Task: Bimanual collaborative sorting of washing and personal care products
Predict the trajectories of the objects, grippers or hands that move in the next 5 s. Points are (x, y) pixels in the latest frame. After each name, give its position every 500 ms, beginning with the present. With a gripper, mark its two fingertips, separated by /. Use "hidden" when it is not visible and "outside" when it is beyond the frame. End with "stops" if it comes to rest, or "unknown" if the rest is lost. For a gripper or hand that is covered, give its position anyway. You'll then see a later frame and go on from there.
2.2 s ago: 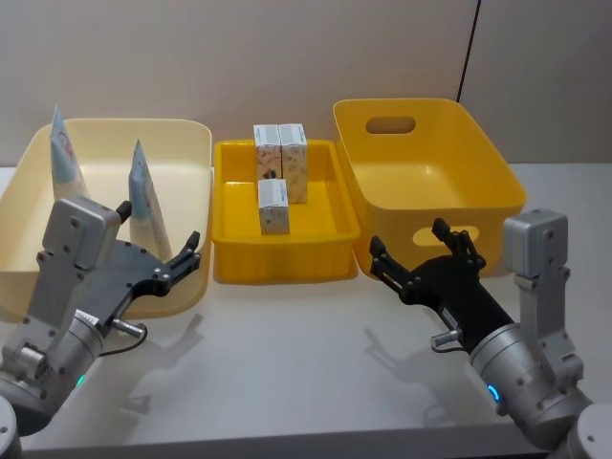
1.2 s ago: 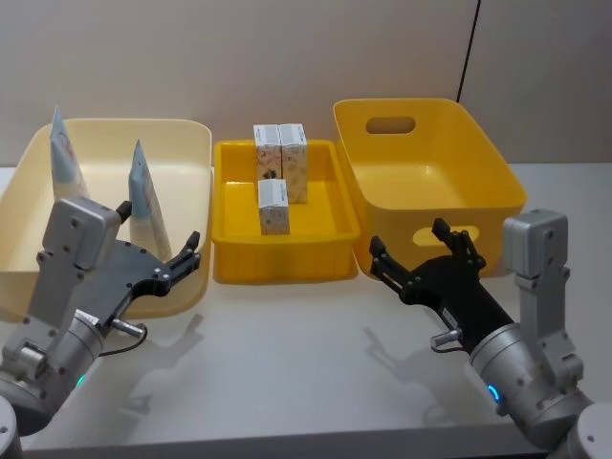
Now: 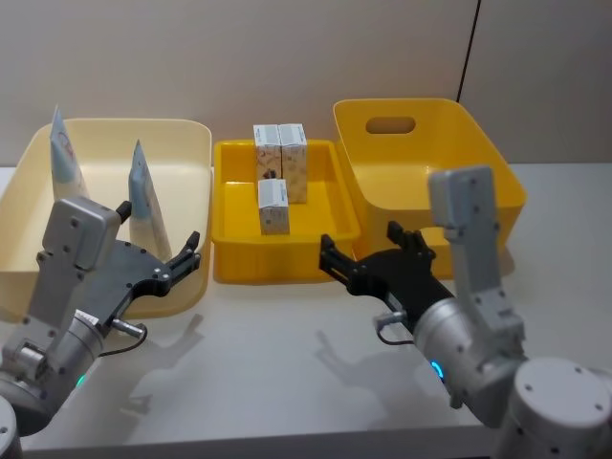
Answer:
small patterned carton: (274, 207) (274, 207) (274, 207) (274, 207) (274, 207) (273, 207) (269, 205) (272, 186) (301, 130) (370, 75) (426, 122)
robot's right gripper: (327, 242)/(391, 226) (301, 203)/(368, 187) (272, 186)/(335, 165) (252, 196)/(311, 174) (242, 202)/(299, 180) (239, 213)/(294, 193) (249, 212)/(282, 201) (256, 199)/(279, 192) (272, 141)/(297, 135) (346, 74)/(373, 72) (436, 58)/(468, 60)

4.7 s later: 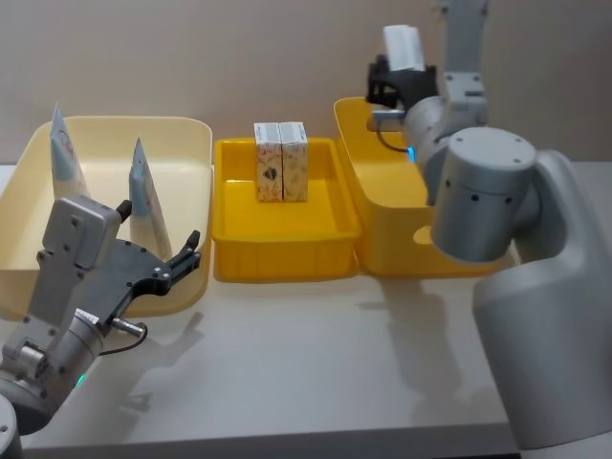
small patterned carton: (405, 58) (439, 165) (452, 209) stops
robot's left gripper: (128, 203)/(193, 234) (128, 203)/(193, 234) (128, 203)/(193, 234) (128, 203)/(193, 234) (125, 200)/(190, 230) (119, 183)/(183, 213) (112, 165)/(175, 192) (109, 155)/(171, 180) (122, 157)/(157, 171) (133, 163)/(143, 167) (133, 164)/(141, 167)
robot's right gripper: (383, 63)/(411, 62) (463, 59)/(509, 64) (498, 64)/(566, 76) (509, 66)/(577, 79) stops

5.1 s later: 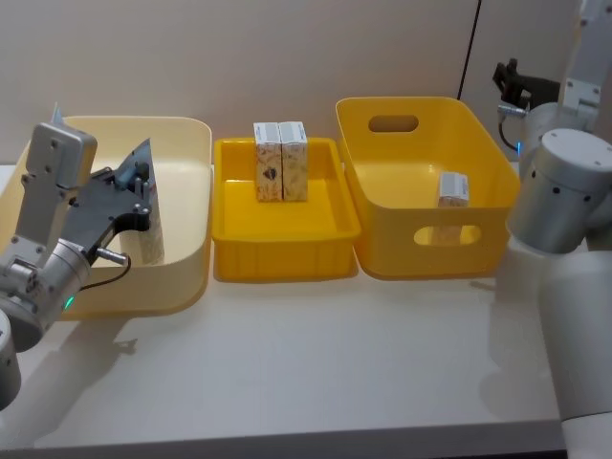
blue and white tube: (140, 208) (140, 208) (120, 162) (100, 116) (99, 66) (118, 40) (129, 31) (130, 37) (142, 28) (164, 23) (190, 39)
robot's left gripper: (133, 164)/(141, 167) (133, 164)/(141, 167) (119, 126)/(127, 130) (101, 61)/(109, 65) outside/(106, 3) outside outside outside outside outside outside
robot's right gripper: (513, 67)/(581, 80) (513, 67)/(581, 80) (513, 67)/(581, 80) (513, 67)/(581, 80) (503, 62)/(571, 74) (467, 58)/(534, 63) (429, 60)/(494, 59) (382, 61)/(446, 57) (317, 76)/(378, 67) (231, 107)/(288, 87) (134, 141)/(191, 108)

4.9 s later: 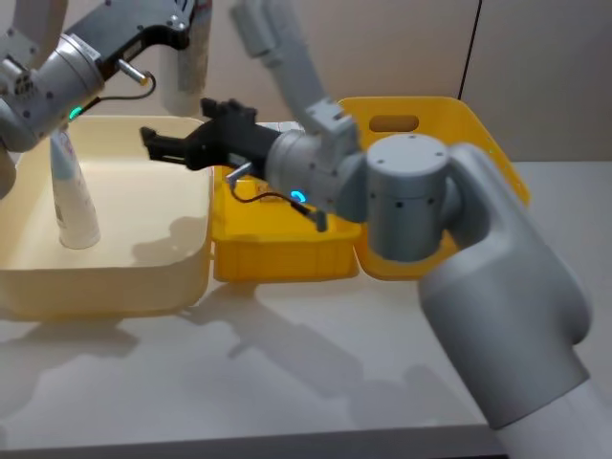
blue and white tube: (186, 36) (202, 52) (199, 58) (193, 60) (188, 62) (192, 65) (200, 60) (215, 58) stops
robot's left gripper: outside outside outside outside outside/(203, 1) outside/(205, 5) outside/(212, 0) outside outside outside/(246, 0) outside/(247, 1)
robot's right gripper: (145, 138)/(201, 106) (126, 147)/(184, 110) (158, 152)/(215, 113) (172, 156)/(228, 116) (185, 127)/(245, 95) (185, 118)/(247, 92) (180, 118)/(241, 94) (174, 110)/(236, 90) (171, 98)/(234, 81) (174, 89)/(231, 75) (181, 85)/(222, 75)

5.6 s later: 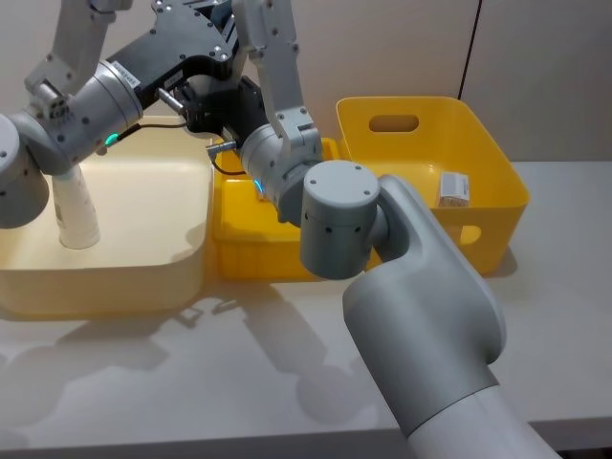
blue and white tube: (218, 59) (218, 59) (218, 59) (227, 58) (275, 54) (348, 49) (400, 47) (433, 47) (438, 51) (441, 55) (425, 99)
robot's left gripper: outside/(247, 1) outside/(247, 1) outside/(251, 2) outside/(267, 12) outside/(275, 21) stops
robot's right gripper: (184, 83)/(220, 75) (185, 83)/(218, 75) (185, 83)/(218, 75) (187, 82)/(220, 74) (231, 70)/(264, 63) (318, 55)/(351, 50) (387, 47)/(420, 45) (411, 62)/(443, 61) (412, 79)/(443, 77) (412, 91)/(442, 89) (411, 94)/(446, 93)

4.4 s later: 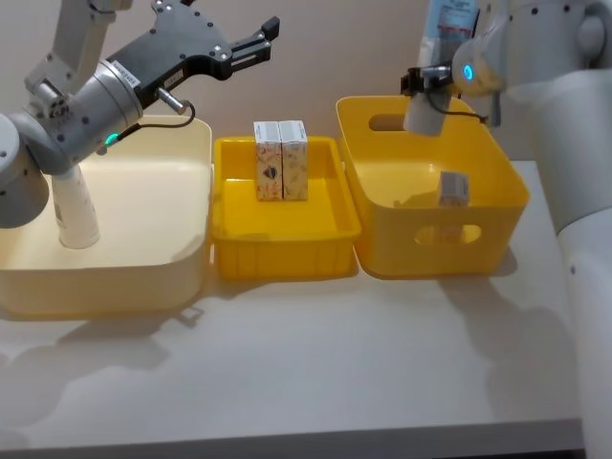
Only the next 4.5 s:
blue and white tube: (440, 54) (434, 79) (391, 159) (361, 152) stops
robot's right gripper: (412, 89)/(442, 87) (413, 93)/(444, 92) (402, 94)/(457, 93) (401, 94)/(458, 93) (401, 95)/(458, 94) (399, 93)/(456, 92) (387, 69)/(445, 66) (404, 47)/(465, 40) (494, 117)/(558, 101) (550, 198)/outside

